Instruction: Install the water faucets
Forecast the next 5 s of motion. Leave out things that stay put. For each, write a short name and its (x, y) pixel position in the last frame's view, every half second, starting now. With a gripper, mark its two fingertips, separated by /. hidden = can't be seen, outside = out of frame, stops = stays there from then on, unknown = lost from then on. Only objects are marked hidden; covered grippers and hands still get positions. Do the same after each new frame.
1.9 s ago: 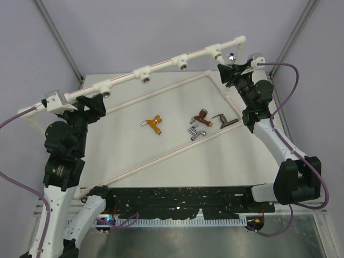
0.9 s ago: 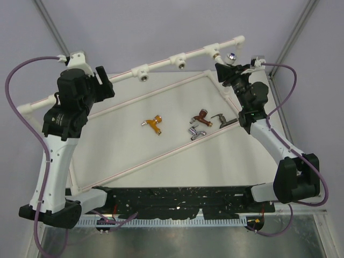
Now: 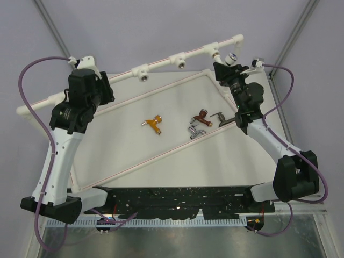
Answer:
white faucet with chrome knob: (225, 66) (226, 67) (229, 70) (232, 80) (238, 89) (232, 84) (224, 82) (225, 80) (224, 78) (222, 78) (221, 75)
robot's left gripper: (101, 92)/(111, 90) (102, 93)/(112, 91) (101, 97)/(111, 95) (85, 90)/(110, 96) (121, 70)/(135, 88) (127, 78)/(132, 87) (128, 78)/(131, 85) stops
robot's right gripper: (214, 63)/(218, 64) (214, 63)/(216, 65) (218, 69)/(221, 70) (227, 82)/(233, 81) (234, 89)/(240, 86) (231, 80)/(236, 76) (222, 77)/(225, 74) (228, 74)/(230, 70) (225, 75)/(226, 71) (223, 73)/(224, 69) (222, 72)/(223, 66)

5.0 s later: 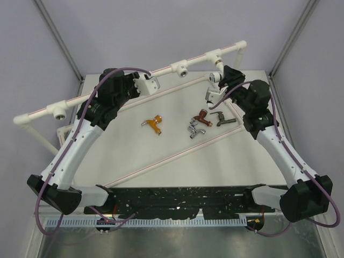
white faucet with chrome knob: (221, 75) (220, 73) (221, 71) (222, 70) (224, 70) (225, 69) (227, 69) (228, 71) (232, 76) (238, 82) (239, 83)
white pipe frame with sockets: (130, 120) (130, 120) (129, 119) (129, 119) (129, 119) (129, 119) (129, 119) (129, 119) (132, 121) (139, 124) (140, 125)
robot's left gripper: (128, 78)/(131, 84) (128, 78)/(131, 84) (127, 77)/(131, 83) (127, 77)/(130, 83) (127, 77)/(130, 83) (127, 77)/(131, 83) (127, 77)/(130, 83) (127, 77)/(131, 83) (129, 78)/(133, 84) (135, 81)/(138, 87) (133, 80)/(137, 87)
robot's right gripper: (222, 72)/(224, 67) (220, 71)/(223, 66) (218, 70)/(222, 65) (216, 70)/(221, 66) (216, 70)/(221, 66) (216, 70)/(221, 68) (215, 69)/(219, 69) (216, 67)/(218, 68) (212, 72)/(217, 77) (221, 84)/(231, 86) (225, 102)/(242, 100)

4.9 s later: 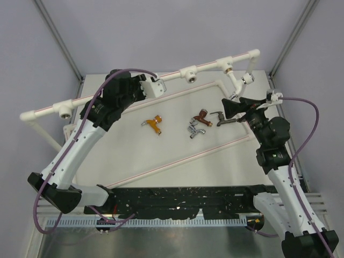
robot's left gripper: (134, 80)/(137, 87) (132, 79)/(136, 87) (131, 79)/(136, 86) (131, 78)/(136, 86) (130, 78)/(136, 86) (130, 78)/(137, 86) (130, 78)/(137, 86) (129, 77)/(136, 86) (130, 77)/(136, 86) (129, 78)/(136, 86) (118, 77)/(138, 88)
robot's right gripper: (224, 99)/(240, 97) (238, 93)/(261, 87) (240, 77)/(257, 76) (244, 74)/(254, 74) (251, 87)/(275, 78) (240, 89)/(257, 87) (235, 77)/(242, 82) (234, 75)/(233, 80) (241, 74)/(236, 86) (243, 99)/(262, 100) (245, 99)/(266, 86)

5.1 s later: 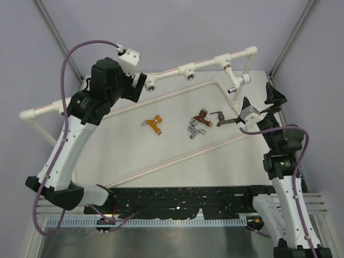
robot's left gripper: (115, 77)/(137, 87) (82, 107)/(106, 107) (86, 117)/(109, 116) (96, 129)/(116, 129) (92, 131)/(114, 131) stops
robot's right gripper: (246, 97)/(266, 82) (238, 89)/(253, 72) (233, 82)/(238, 78) (235, 81)/(238, 81) (236, 78)/(241, 84) (244, 85)/(268, 73) (234, 90)/(241, 73) (233, 79)/(234, 71) (227, 77)/(233, 75) (226, 70)/(226, 73) (244, 72)/(247, 78)

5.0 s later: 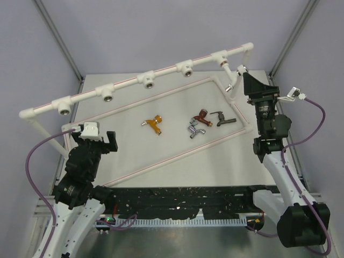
robot's right gripper: (245, 73)/(248, 78) (249, 88)/(274, 79) (244, 85)/(255, 69) (237, 78)/(241, 64) (231, 77)/(238, 71) (228, 74)/(231, 77) (249, 70)/(252, 77) (252, 76)/(281, 71) (240, 85)/(250, 70) (236, 82)/(238, 67) (236, 73)/(239, 67)

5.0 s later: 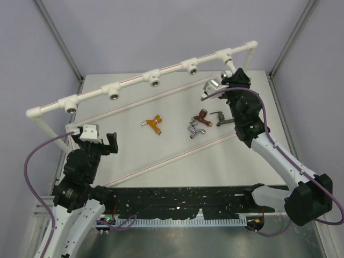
white faucet with chrome knob: (233, 73) (240, 72) (242, 74) (243, 74) (243, 74) (242, 74) (240, 73) (239, 71) stops
robot's right gripper: (236, 73)/(239, 68) (235, 72)/(240, 71) (239, 64)/(240, 71) (256, 72)/(272, 75) (255, 81)/(277, 67) (248, 79)/(254, 63) (245, 75)/(250, 68) (231, 77)/(236, 79) (244, 69)/(246, 75) (240, 102)/(254, 105) (229, 124)/(243, 127)

